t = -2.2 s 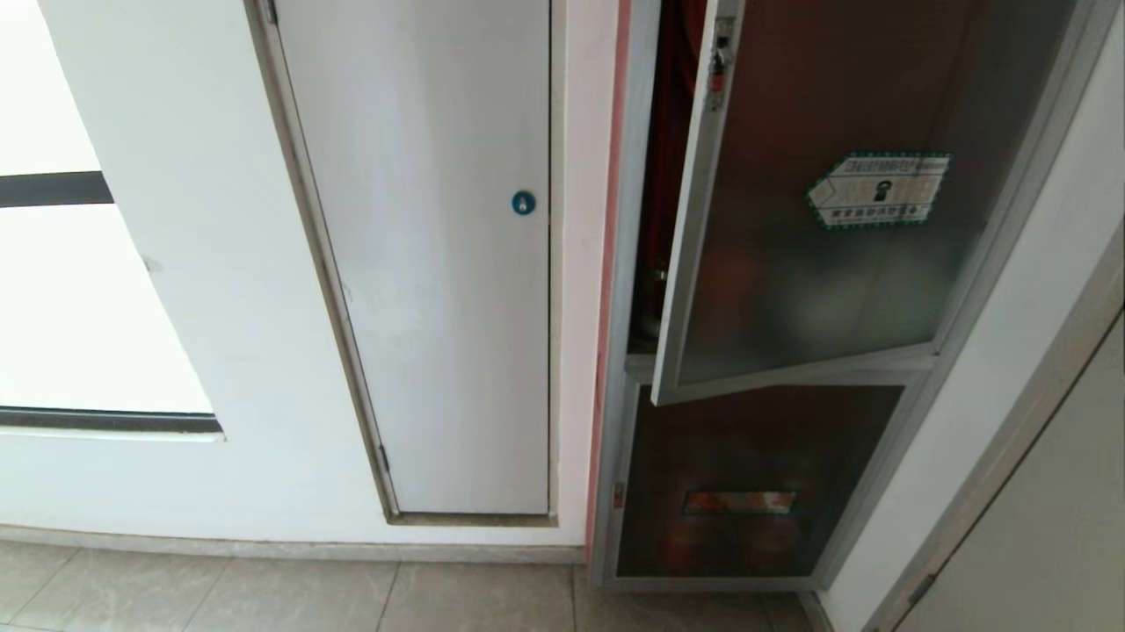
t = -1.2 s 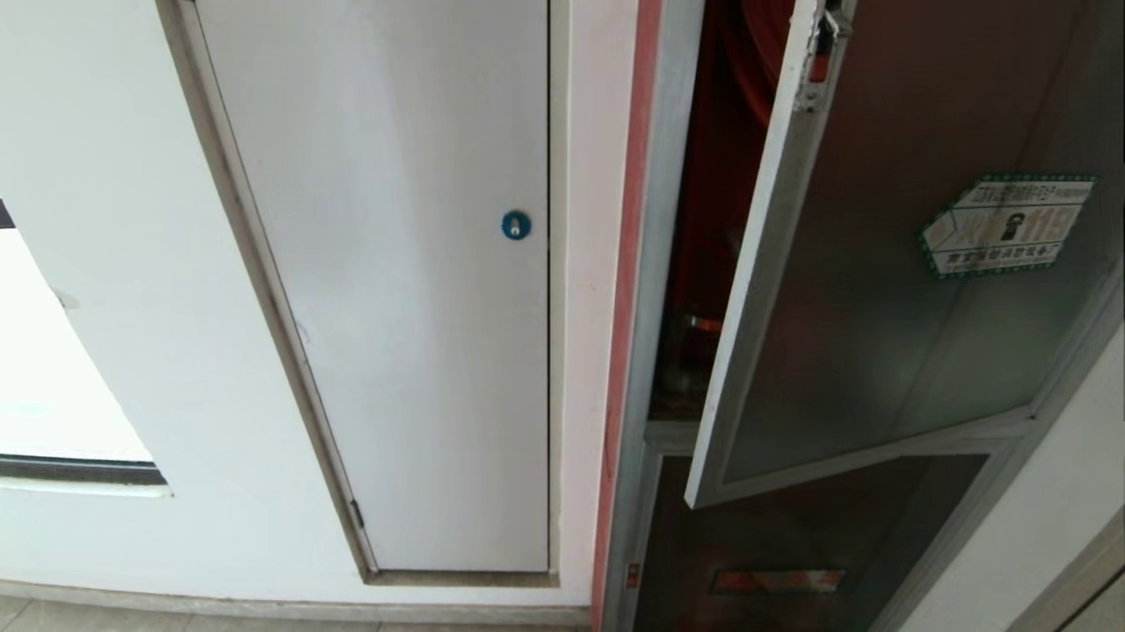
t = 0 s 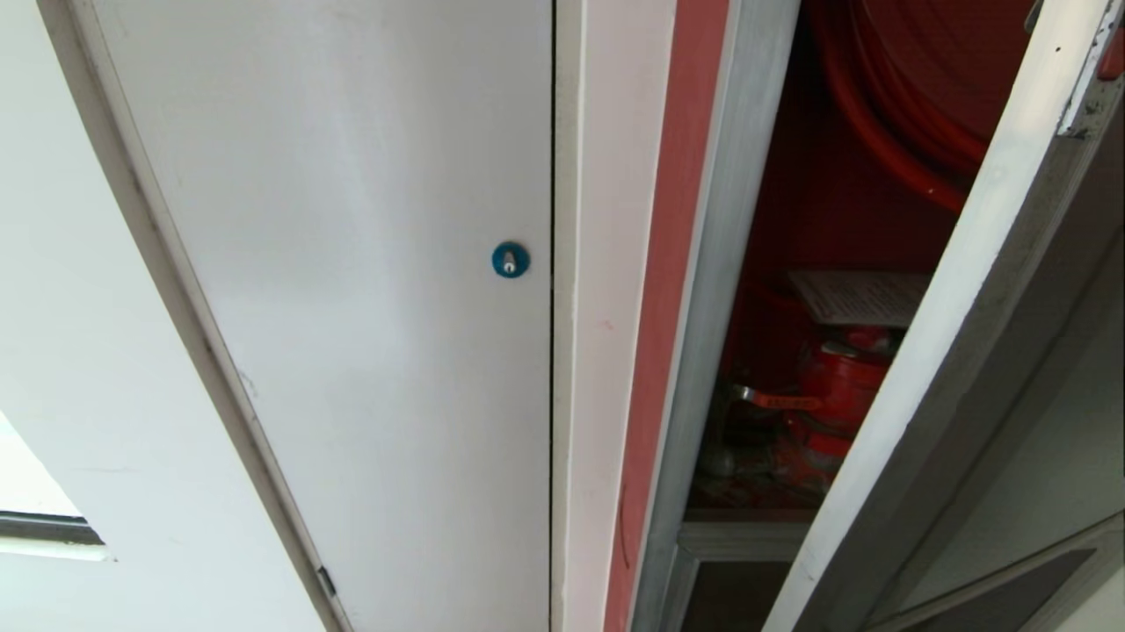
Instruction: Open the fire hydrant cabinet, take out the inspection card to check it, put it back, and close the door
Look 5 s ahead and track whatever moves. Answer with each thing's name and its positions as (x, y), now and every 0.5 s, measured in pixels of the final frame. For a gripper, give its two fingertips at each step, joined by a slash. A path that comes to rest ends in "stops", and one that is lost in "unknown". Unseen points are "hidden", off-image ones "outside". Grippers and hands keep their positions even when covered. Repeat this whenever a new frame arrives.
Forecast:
metal-framed frosted glass cabinet door: (1002, 407) (1002, 407) (1002, 407) (1002, 407) (1002, 407) (1002, 407) (1002, 407) (994, 390) (980, 361) (966, 333) (951, 301)
black gripper with white fingertips: outside outside outside outside outside outside outside outside outside (835, 395)/(840, 383) (796, 362)/(801, 351)

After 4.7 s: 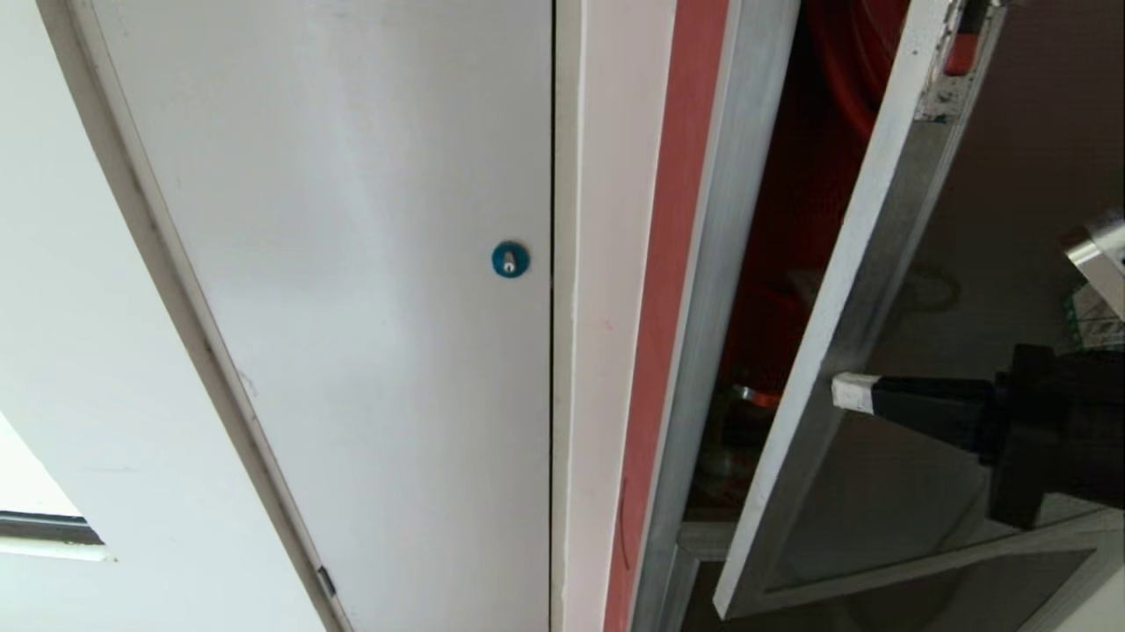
metal-framed frosted glass cabinet door: (962, 323) (946, 290) (932, 267) stops
black gripper with white fingertips: (835, 395)/(840, 383) (777, 346)/(781, 336) (736, 305)/(739, 297) (735, 291)/(739, 282) (764, 263)/(768, 254) (811, 197)/(815, 188) (858, 130)/(863, 121) (892, 30)/(899, 28) outside (840, 5)/(844, 11) (837, 1)/(844, 1)

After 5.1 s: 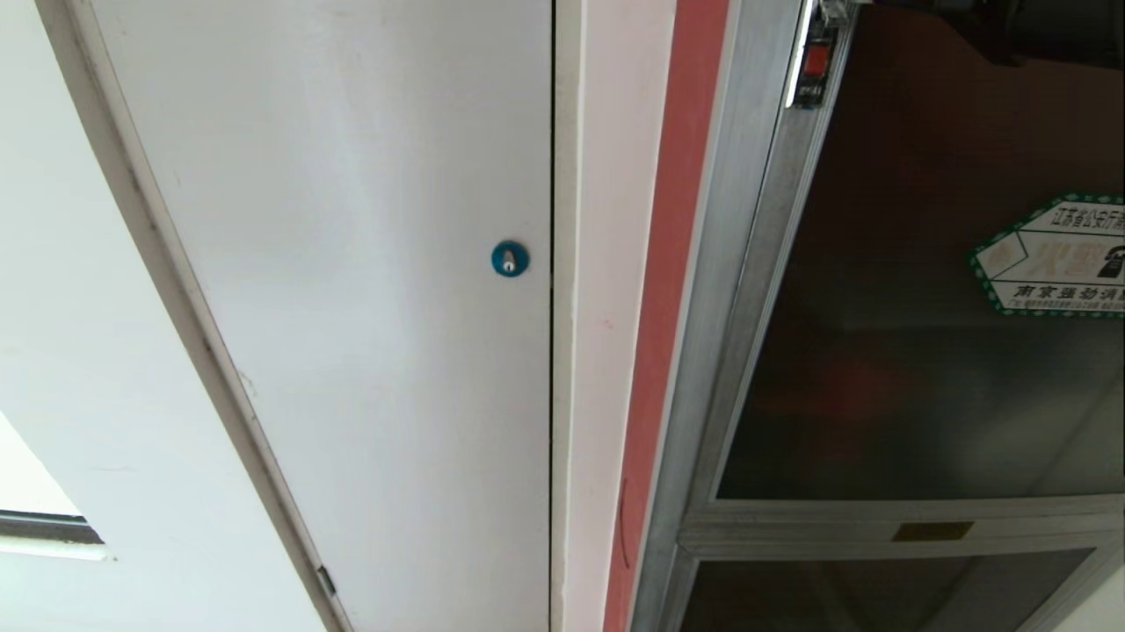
black gripper with white fingertips: (837, 0)/(844, 0) (821, 2)/(826, 4) (800, 30)/(803, 33) (797, 47)/(800, 48) (795, 73)/(799, 72) (796, 70)/(800, 70) (830, 68)/(835, 70) (879, 21)/(884, 26) outside (824, 5)/(830, 11) (822, 16)/(826, 21)

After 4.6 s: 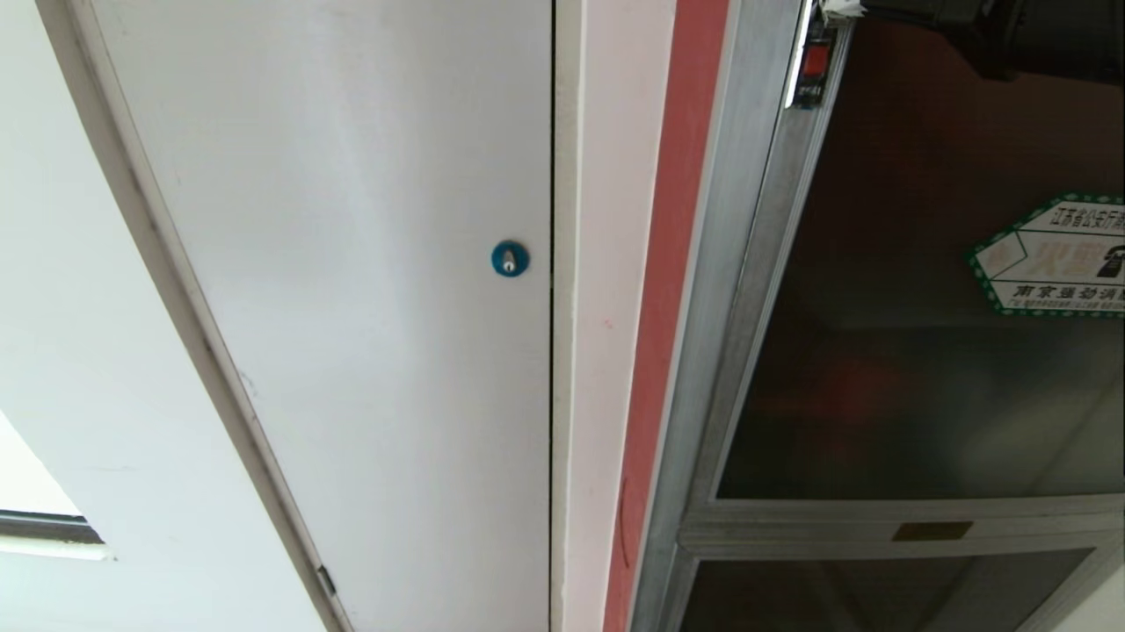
black gripper with white fingertips: (824, 5)/(830, 11) (821, 18)/(826, 24) (818, 32)/(821, 37) (821, 35)/(824, 40) (824, 37)/(828, 41) (862, 34)/(866, 38) (926, 5)/(933, 11) outside outside outside outside

